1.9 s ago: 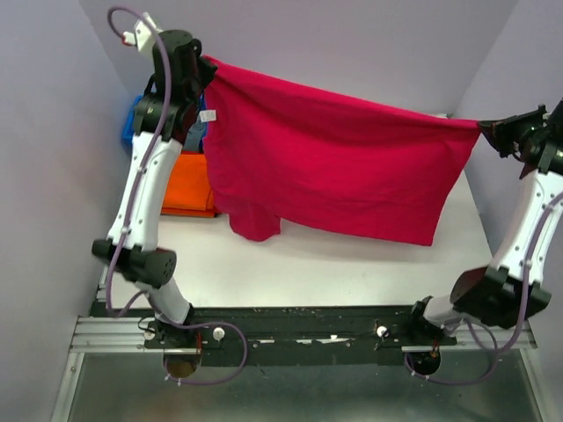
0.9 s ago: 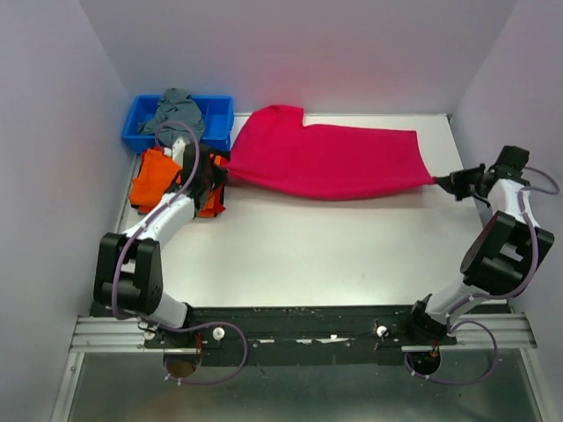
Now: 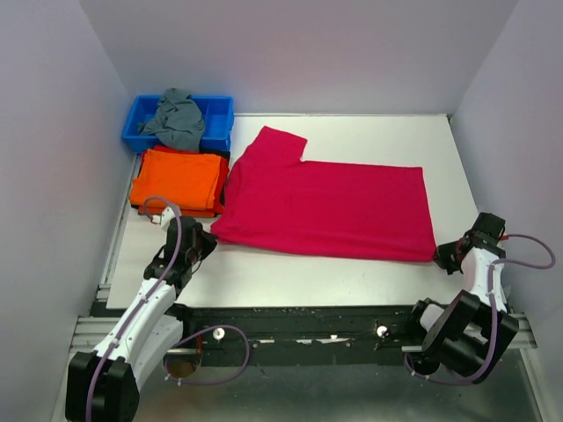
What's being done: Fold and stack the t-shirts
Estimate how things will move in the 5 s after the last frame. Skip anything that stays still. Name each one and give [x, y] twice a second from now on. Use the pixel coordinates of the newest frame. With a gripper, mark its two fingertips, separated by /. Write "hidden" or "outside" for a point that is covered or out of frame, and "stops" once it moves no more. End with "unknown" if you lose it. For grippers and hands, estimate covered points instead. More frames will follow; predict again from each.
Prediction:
robot's left gripper: [215, 236]/[215, 236] [203, 232]/[220, 220] [224, 174]/[245, 162] [246, 128]/[262, 120] [250, 133]/[265, 126] [256, 141]/[264, 138] [265, 140]/[265, 140] [264, 142]/[264, 142] [264, 142]/[264, 142] [264, 142]/[264, 142] [258, 141]/[258, 141]
robot's right gripper: [436, 259]/[436, 259] [435, 232]/[442, 245] [407, 195]/[417, 204] [402, 188]/[411, 197] [398, 190]/[406, 198] [398, 190]/[406, 198] [403, 175]/[412, 184] [410, 169]/[419, 177] [419, 158]/[426, 165] [419, 163]/[425, 167] [417, 162]/[424, 168]

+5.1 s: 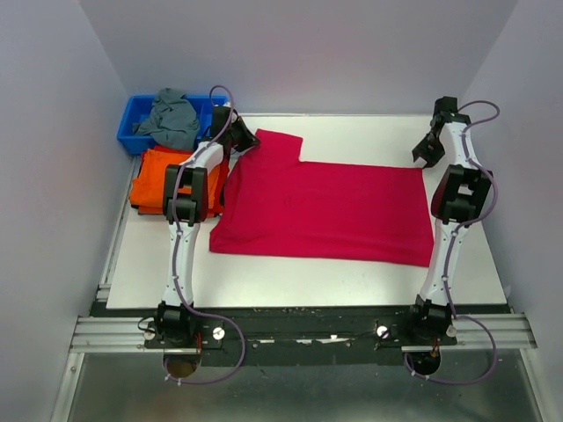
crimson t-shirt: [320, 204] [320, 204] [320, 204] [320, 204] [320, 204] [321, 205] [322, 207] [323, 209] [323, 214] [323, 220] [323, 223]
robot's left gripper: [256, 141]/[256, 141] [256, 141]/[256, 141] [256, 140]/[256, 140] [258, 141]/[258, 141] [258, 134]/[258, 134] [256, 137]/[256, 137] [257, 138]/[257, 138] [252, 141]/[252, 141] [246, 151]/[246, 151] [243, 166]/[243, 166] [244, 176]/[244, 176]
robot's right gripper: [416, 162]/[423, 168] [413, 164]/[421, 169] [410, 169]/[410, 169] [421, 167]/[421, 167] [422, 164]/[422, 164] [422, 168]/[422, 168] [428, 179]/[428, 179] [433, 178]/[433, 178] [439, 183]/[439, 183] [439, 190]/[439, 190] [437, 200]/[437, 200]

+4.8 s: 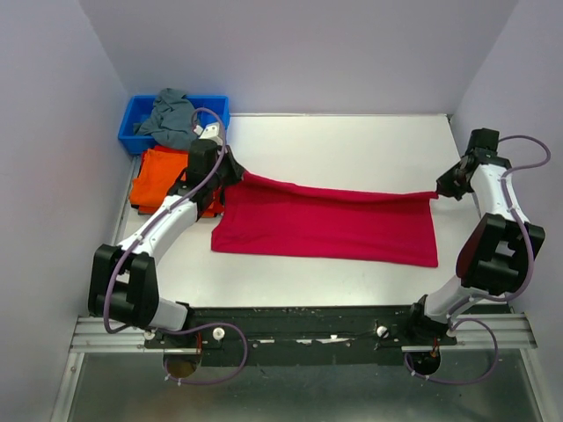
robot's left gripper: [243, 168]/[243, 168] [239, 195]/[239, 195] [235, 225]/[235, 225] [225, 218]/[239, 214] [231, 189]/[241, 184] [238, 193]/[238, 193] [234, 195]/[234, 195] stops
robot's right gripper: [439, 192]/[439, 192] [434, 209]/[434, 209] [434, 221]/[435, 222] [425, 203]/[430, 208] [330, 190]/[336, 193] [279, 184]/[284, 186] [268, 195]/[273, 196] [264, 194]/[264, 194] [277, 213]/[277, 213] [290, 234]/[290, 234] [286, 224]/[296, 226]

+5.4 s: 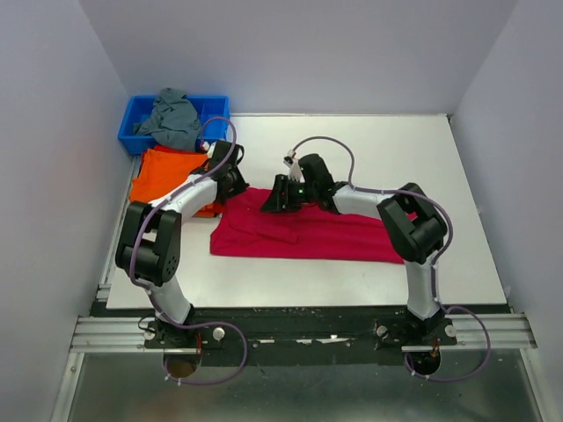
crimson t-shirt: [322, 226] [322, 226] [322, 226] [322, 226] [322, 226] [322, 226] [320, 227] [312, 236] stops
robot's left gripper: [242, 190]/[242, 190] [245, 197]/[245, 197] [243, 197]/[243, 197] [242, 195]/[242, 195] [238, 199]/[238, 199] [238, 215]/[238, 215] [251, 200]/[251, 200] [292, 157]/[292, 157] [310, 151]/[310, 151] [295, 142]/[295, 142] [272, 223]/[272, 223]
robot's right gripper: [260, 211]/[269, 212] [248, 215]/[256, 216] [251, 245]/[256, 245] [261, 241]/[266, 239] [320, 231]/[320, 231] [362, 247]/[362, 247] [347, 253]/[347, 253] [279, 263]/[279, 263] [328, 227]/[328, 227] [331, 214]/[331, 214] [330, 218]/[330, 218]

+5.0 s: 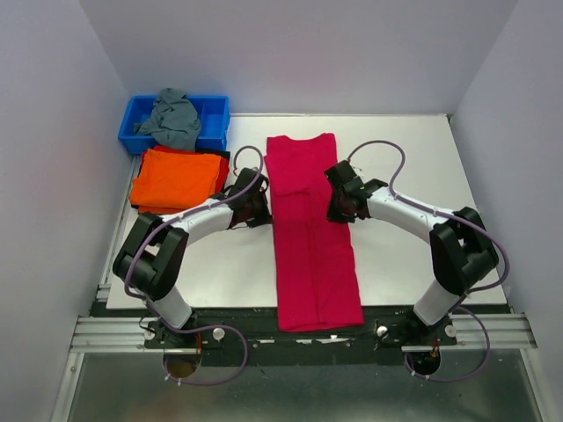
crimson t-shirt: [312, 235] [312, 235] [308, 225] [306, 211] [305, 206] [305, 206] [304, 207] [304, 206] [306, 197] [307, 188] [307, 180]
robot's left gripper: [273, 221]/[273, 221] [281, 216]/[281, 216] [283, 204]/[283, 204] [280, 186]/[280, 186] [276, 200]/[277, 200] [253, 262]/[263, 260] [256, 276]/[266, 274] [261, 286]/[265, 285] [266, 287]/[266, 287] [279, 254]/[279, 254] [277, 202]/[277, 202]
robot's right gripper: [331, 220]/[331, 220] [332, 230]/[332, 230] [327, 220]/[327, 220] [325, 202]/[325, 202] [336, 220]/[342, 221] [337, 280]/[344, 281] [338, 286]/[345, 288] [342, 291]/[346, 291] [348, 291]/[348, 291] [351, 260]/[351, 260] [348, 202]/[348, 202]

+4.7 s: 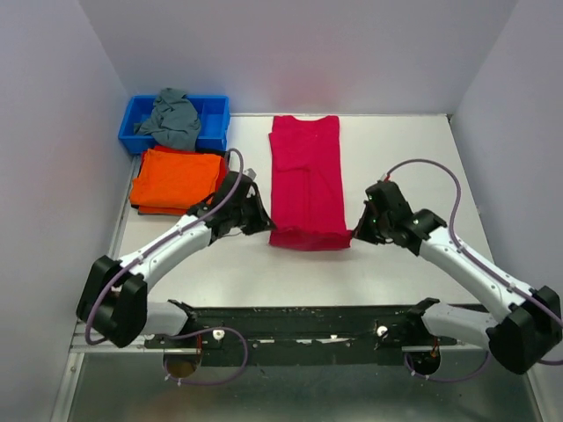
crimson t-shirt: [307, 185] [307, 177] [307, 173] [307, 171] [307, 171] [307, 172] [307, 172] [307, 176] [308, 187] stops
robot's left gripper: [276, 227]/[276, 227] [276, 194]/[276, 194] [275, 178]/[275, 178] [268, 181]/[283, 172] [261, 203]/[276, 196] [266, 220]/[278, 215] [269, 222]/[277, 219] [274, 221]/[274, 221] [274, 232]/[274, 232] [279, 205]/[279, 205] [274, 157]/[274, 157]
robot's right gripper: [353, 233]/[353, 233] [348, 193]/[348, 193] [344, 176]/[344, 176] [335, 169]/[351, 175] [344, 209]/[354, 213] [344, 222]/[347, 224] [346, 223]/[346, 223] [346, 221]/[346, 221] [354, 231]/[354, 231] [364, 205]/[364, 205] [357, 157]/[357, 157]

